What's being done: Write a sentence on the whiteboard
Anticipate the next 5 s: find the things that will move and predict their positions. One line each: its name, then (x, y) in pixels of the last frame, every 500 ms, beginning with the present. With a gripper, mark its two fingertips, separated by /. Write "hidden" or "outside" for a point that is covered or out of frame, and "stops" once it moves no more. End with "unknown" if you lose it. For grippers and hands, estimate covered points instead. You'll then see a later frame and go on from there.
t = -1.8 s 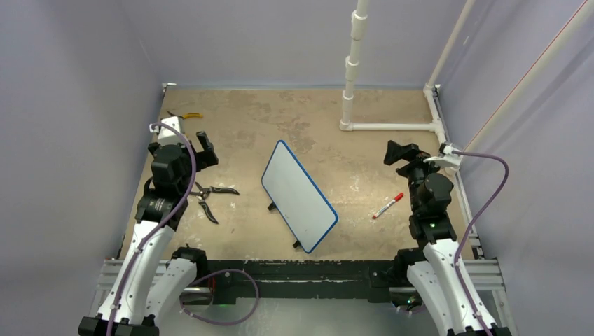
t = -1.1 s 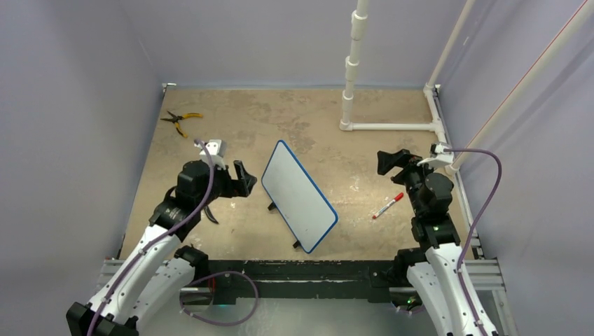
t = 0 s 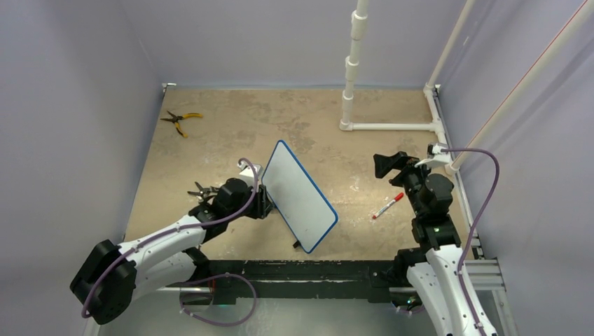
blue-framed whiteboard: (299, 197) (299, 196) (301, 195) (301, 194) (294, 188) (283, 174) (279, 164) stops
robot's left gripper: (266, 203)/(273, 205) (269, 203)/(275, 206) (270, 203)/(276, 205) (274, 203)/(278, 205) (269, 204)/(272, 205) (264, 197)/(268, 197) (274, 191)/(277, 190) (274, 191)/(289, 189) (248, 176)/(276, 176) (225, 168)/(254, 164) (235, 170)/(262, 167)
robot's right gripper: (376, 154)/(399, 159) (374, 155)/(397, 159) (371, 155)/(394, 159) (370, 156)/(393, 159) (370, 156)/(393, 159) (369, 157)/(392, 159) (367, 158)/(389, 160) stops

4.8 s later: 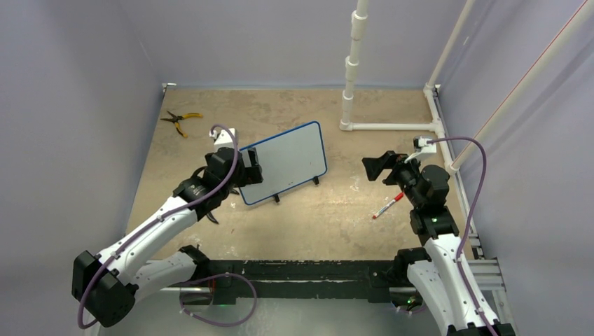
white marker pen: (387, 207) (387, 207) (387, 207) (387, 207) (387, 207) (386, 206) (380, 199) (363, 186) (339, 210) (331, 234) (325, 247)
red marker cap: (399, 197) (399, 197) (399, 197) (399, 197) (399, 197) hidden hidden (368, 170) (333, 192) (323, 213) hidden
robot's left gripper: (232, 171)/(260, 168) (239, 169)/(266, 167) (246, 167)/(272, 166) (236, 168)/(264, 167) (229, 147)/(260, 152) (226, 150)/(256, 157) (226, 151)/(256, 157) (244, 148)/(269, 162) (307, 196)/(312, 227) (314, 223)/(312, 252) (317, 231)/(316, 246)
robot's right gripper: (365, 158)/(387, 157) (364, 158)/(387, 158) (364, 158)/(386, 158) (379, 155)/(401, 169) (379, 183)/(393, 198) (383, 200)/(393, 211) (383, 200)/(384, 200) (364, 181)/(364, 181) (334, 211)/(334, 211) (332, 235)/(332, 235) (322, 246)/(322, 246)

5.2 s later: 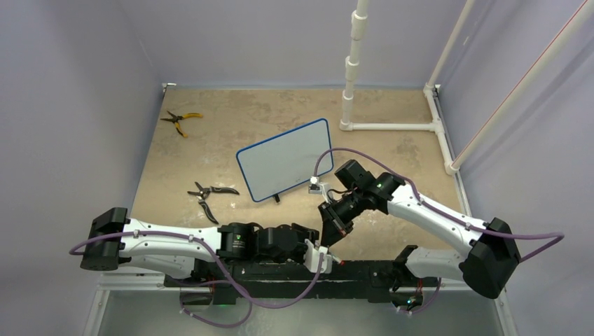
white marker pen: (324, 251) (325, 252) hidden (324, 208) (324, 200) (324, 195) (326, 191) (334, 186) (352, 174) (363, 166) (367, 165)
red marker cap: hidden hidden hidden (303, 216) (303, 210) (304, 207) (307, 204) (311, 198) (307, 207) stops
robot's left gripper: (317, 232)/(316, 244) (312, 231)/(311, 240) (308, 237)/(308, 240) (308, 221)/(309, 224) (310, 215)/(311, 217) (310, 212)/(310, 214) (311, 210)/(312, 212) (316, 201)/(317, 203) (320, 200)/(321, 203) (306, 214)/(306, 217) (310, 210)/(311, 212)
robot's right gripper: (321, 248)/(321, 248) (321, 249)/(322, 249) (312, 240)/(318, 233) (312, 199)/(323, 190) (312, 196)/(322, 191) (313, 197)/(316, 195) (318, 192)/(318, 192) (327, 185)/(328, 185) (333, 185)/(334, 185) (360, 162)/(361, 162) (359, 162)/(360, 162)

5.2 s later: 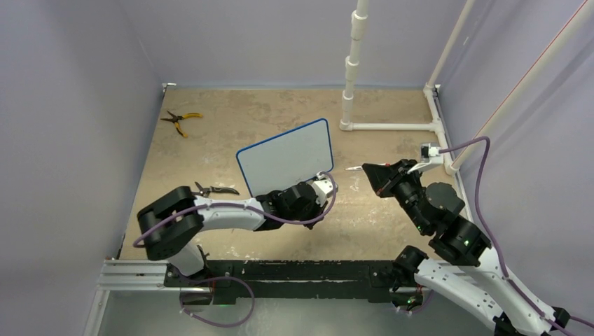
white marker pen: (369, 166) (372, 167) (373, 168) (370, 167) (342, 163) (308, 160) (280, 159) (266, 156) stops
robot's left gripper: (322, 215)/(323, 217) (330, 211)/(333, 214) (326, 202)/(340, 215) (306, 163)/(322, 177) (252, 123)/(273, 133) (224, 144)/(244, 149) (232, 153)/(247, 158) (237, 156)/(245, 158) stops
robot's right gripper: (365, 163)/(366, 163) (367, 165)/(369, 165) (368, 166)/(370, 166) (369, 164)/(370, 164) (337, 161)/(338, 160) (305, 160)/(306, 159) (275, 159)/(276, 158) (262, 156)/(264, 156) (261, 152)/(262, 152) (260, 151)/(261, 150) (265, 148)/(266, 148)

